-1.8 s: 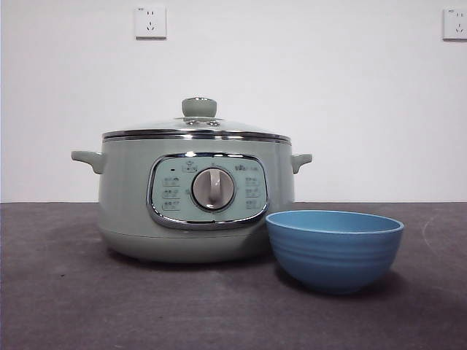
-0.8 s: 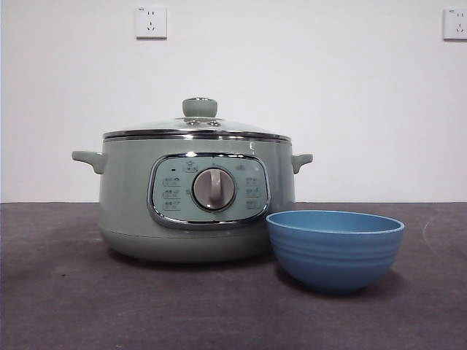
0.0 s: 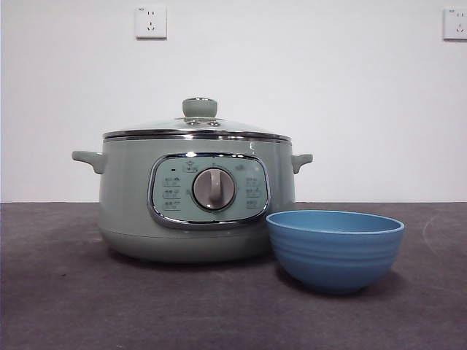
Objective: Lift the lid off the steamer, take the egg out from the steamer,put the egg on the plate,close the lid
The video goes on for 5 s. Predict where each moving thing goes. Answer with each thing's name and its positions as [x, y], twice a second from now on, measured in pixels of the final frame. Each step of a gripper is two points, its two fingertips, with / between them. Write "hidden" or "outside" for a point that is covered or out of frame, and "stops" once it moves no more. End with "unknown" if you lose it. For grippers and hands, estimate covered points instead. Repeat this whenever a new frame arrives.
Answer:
glass steamer lid with knob: [197, 125] [197, 125] [197, 125] [197, 125] [197, 125] [197, 125] [197, 125] [197, 125] [197, 125] [195, 115] [179, 54]
left gripper: outside outside outside outside [165, 59]/[212, 40] [175, 101]/[221, 90] [181, 117]/[222, 110] [188, 117]/[218, 113] [191, 117]/[216, 114] [189, 102]/[214, 98] [170, 30]/[196, 26]

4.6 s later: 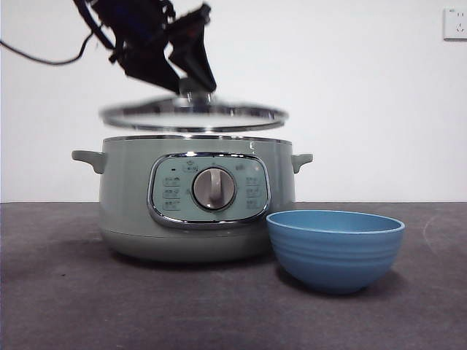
glass steamer lid with knob: [194, 110] [175, 39] hidden hidden hidden hidden hidden hidden hidden hidden hidden
brown egg: hidden hidden hidden hidden hidden hidden hidden hidden [231, 42] [328, 3] [329, 138]
left gripper: [188, 95]/[213, 90] [165, 13]/[192, 9] outside outside outside outside outside outside outside outside outside
right gripper: outside outside outside [289, 8]/[335, 53] [198, 64]/[258, 98] [169, 165]/[228, 170] [174, 190]/[223, 195] [175, 189]/[210, 196] [205, 60]/[239, 72] [305, 3]/[346, 3] [306, 138]/[346, 135]

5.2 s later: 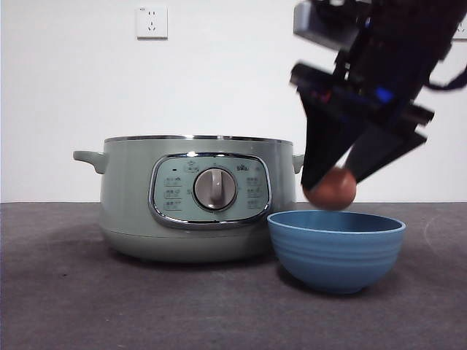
glass steamer lid with knob: hidden hidden hidden hidden hidden hidden [194, 94] [198, 122] stops
left gripper: outside outside outside outside outside outside [186, 77]/[215, 72] [193, 110]/[219, 109] [191, 115]/[218, 113] [184, 116]/[220, 115] [160, 58]/[201, 49]
right gripper: [306, 188]/[346, 184] [302, 248]/[334, 247] [307, 251]/[336, 249] [294, 212]/[341, 214] [287, 154]/[339, 161] outside outside outside outside outside outside

